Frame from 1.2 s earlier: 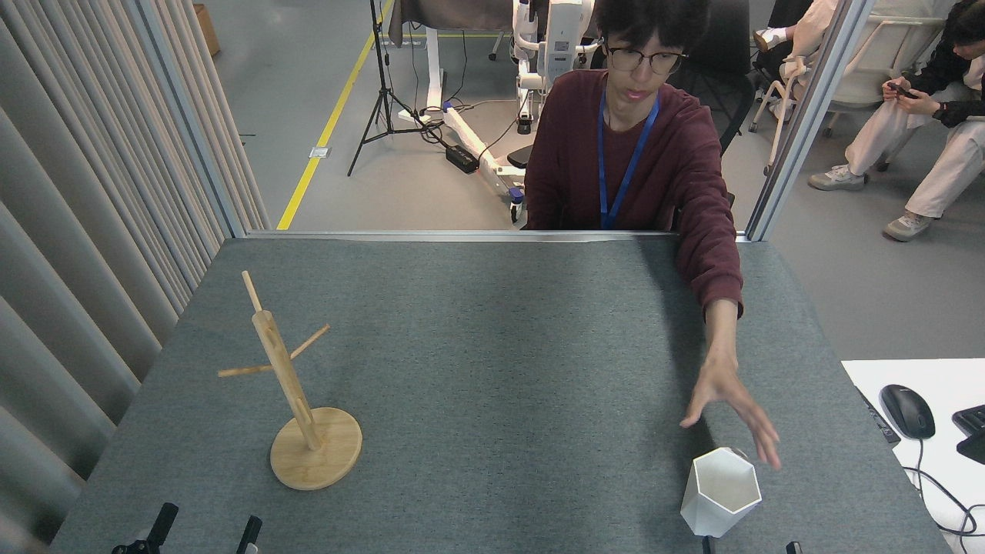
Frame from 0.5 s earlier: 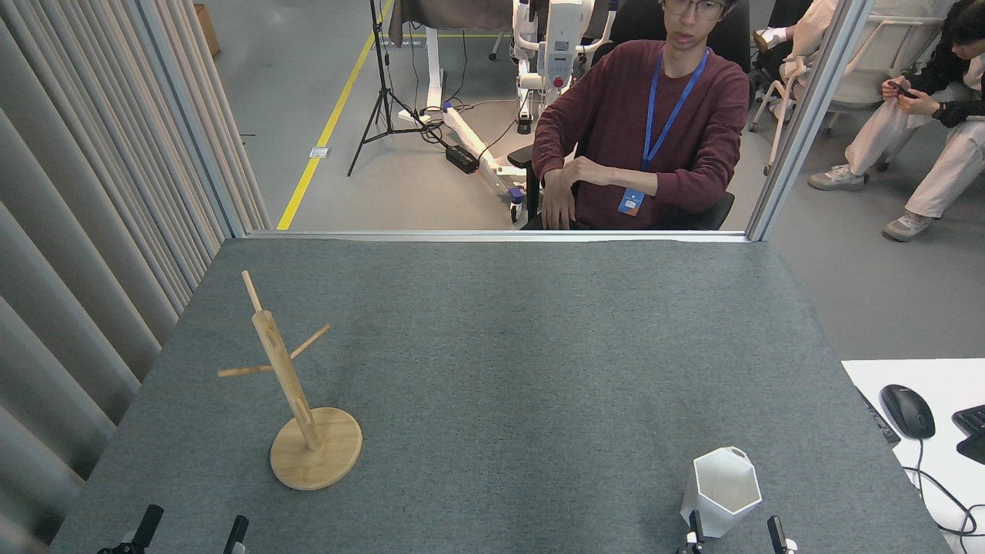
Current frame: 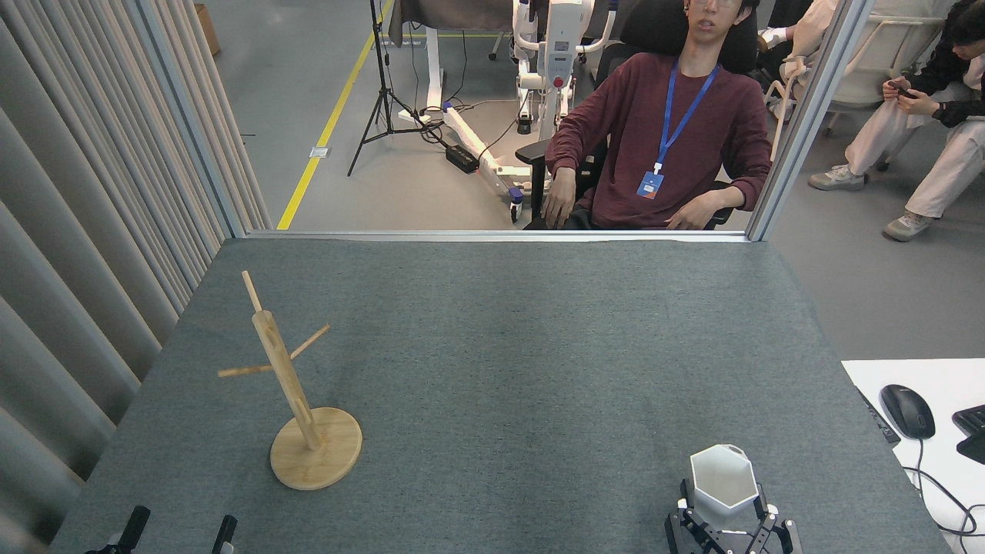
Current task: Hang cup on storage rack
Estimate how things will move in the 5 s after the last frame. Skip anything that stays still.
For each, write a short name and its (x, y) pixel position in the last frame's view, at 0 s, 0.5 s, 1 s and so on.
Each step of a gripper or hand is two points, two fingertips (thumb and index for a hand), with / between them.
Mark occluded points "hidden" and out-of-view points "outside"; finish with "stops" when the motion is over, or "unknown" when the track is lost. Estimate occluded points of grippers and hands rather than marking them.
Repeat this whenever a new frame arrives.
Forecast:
white hexagonal cup: (722, 486) (731, 411) (530, 423) (484, 483) (454, 507) (453, 510) (453, 510) (460, 503) (474, 481) (482, 449) (444, 456)
hand on the left: (569, 212)/(557, 229) (583, 211)/(574, 225) (608, 212)/(598, 226) stops
hand on the right: (666, 222)/(670, 232) (607, 208)/(599, 226) (612, 196)/(606, 214) stops
robot's left gripper: (147, 504)/(228, 511) (309, 498)/(372, 541) (433, 515)/outside (440, 503)/outside (436, 484)/(473, 528) (437, 482)/(472, 524) (418, 473)/(467, 530) (408, 468)/(460, 521) (399, 463)/(454, 514) (385, 462)/(444, 506) (387, 453)/(444, 499)
robot's right gripper: (735, 476)/(696, 475) (745, 410)/(705, 409) (545, 417)/(504, 432) (501, 475)/(460, 496) (465, 506)/(424, 530) (465, 514)/(424, 538) (467, 515)/(426, 539) (472, 514)/(432, 538) (492, 495)/(455, 513) (499, 457)/(461, 472) (449, 462)/(421, 484)

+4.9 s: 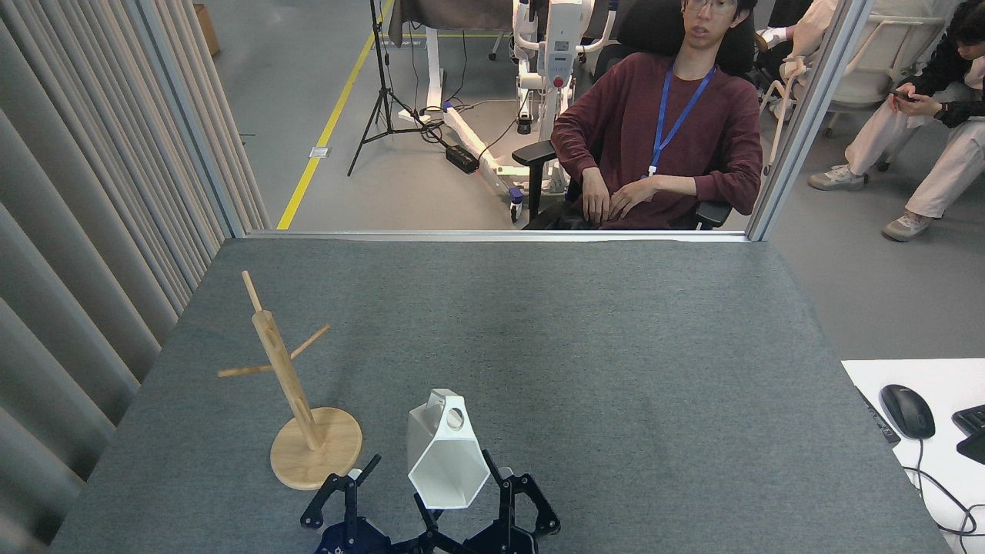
white hexagonal cup: (446, 452) (436, 468) (426, 463) (408, 489) (405, 488) (409, 489) (412, 483) (404, 480) (290, 464) (212, 445) (205, 415)
robot's left gripper: (385, 455)/(443, 500) (386, 448)/(443, 494) (386, 449)/(442, 496) (385, 448)/(441, 494) (392, 445)/(436, 481) (402, 446)/(432, 471) (403, 444)/(432, 468) (396, 440)/(426, 464) (271, 429)/(301, 442) (210, 408)/(237, 417) (184, 390)/(212, 399)
robot's right gripper: (462, 456)/(429, 477) (447, 475)/(425, 493) (439, 470)/(418, 487) (422, 496)/(401, 515) (416, 499)/(394, 519) (451, 491)/(386, 546) (435, 448)/(366, 498) (705, 348)/(637, 355) (777, 520)/(702, 513) (807, 547)/(730, 535) (805, 540)/(729, 528)

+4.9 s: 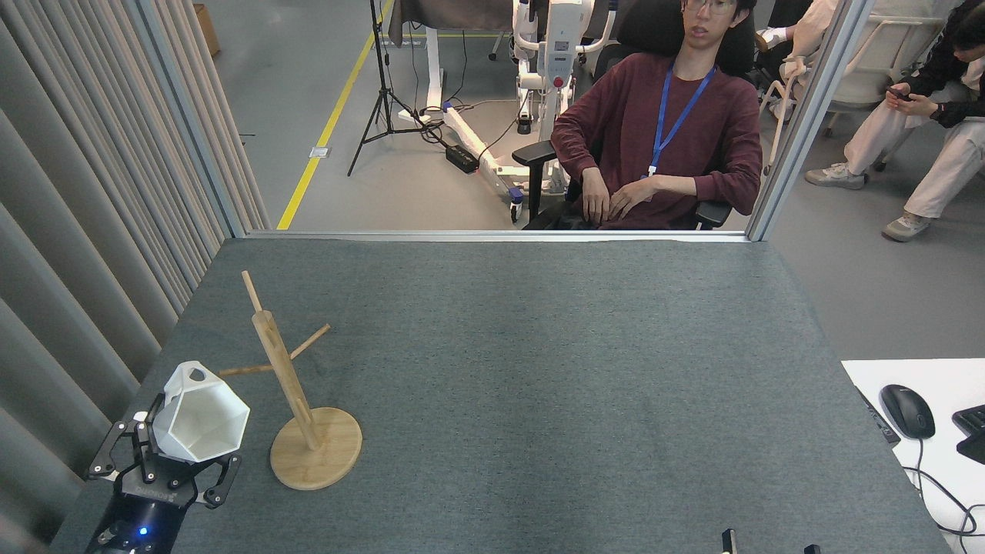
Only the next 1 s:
white hexagonal cup: (200, 415) (232, 411) (245, 415)
robot's left gripper: (187, 390)/(215, 399) (221, 385)/(246, 396) (210, 390)/(274, 417)

